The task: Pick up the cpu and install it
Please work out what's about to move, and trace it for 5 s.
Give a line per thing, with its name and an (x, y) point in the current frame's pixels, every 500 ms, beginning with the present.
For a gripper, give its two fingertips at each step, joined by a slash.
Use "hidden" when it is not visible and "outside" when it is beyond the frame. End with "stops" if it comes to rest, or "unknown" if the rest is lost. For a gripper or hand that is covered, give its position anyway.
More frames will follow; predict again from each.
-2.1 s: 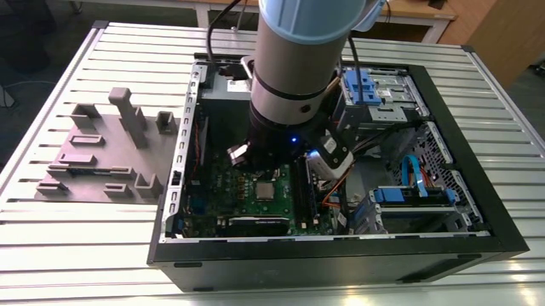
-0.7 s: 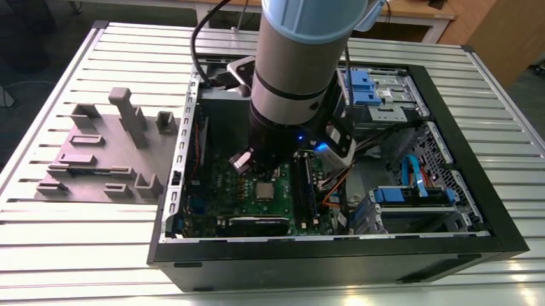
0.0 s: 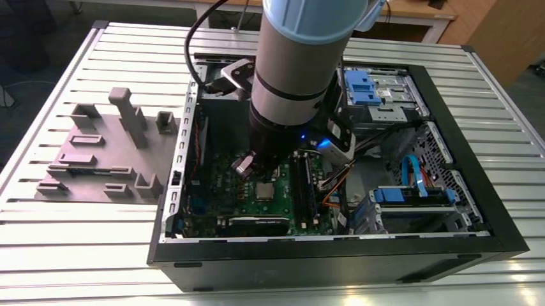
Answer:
gripper: (267, 180)/(266, 180) (266, 181)/(266, 181) (265, 182)/(265, 182) (265, 178)/(265, 178) (265, 169)/(265, 169) (272, 165)/(272, 166) (282, 165)/(282, 165) (284, 165)/(284, 165) (282, 166)/(282, 167) (284, 165)/(284, 166) (286, 161)/(286, 161)

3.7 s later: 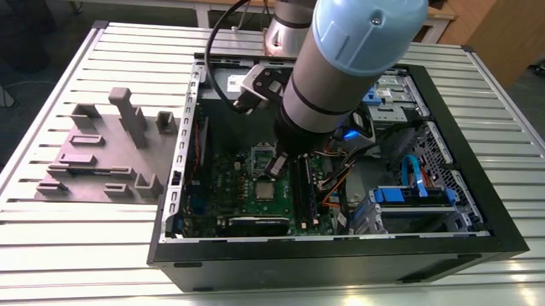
gripper: (283, 166)/(283, 166) (282, 167)/(282, 167) (286, 164)/(285, 164) (286, 160)/(286, 160) (287, 160)/(287, 161) (287, 160)/(287, 161) (287, 156)/(287, 157) (287, 156)/(287, 157) (288, 155)/(288, 155) (289, 152)/(289, 152) (290, 150)/(290, 151)

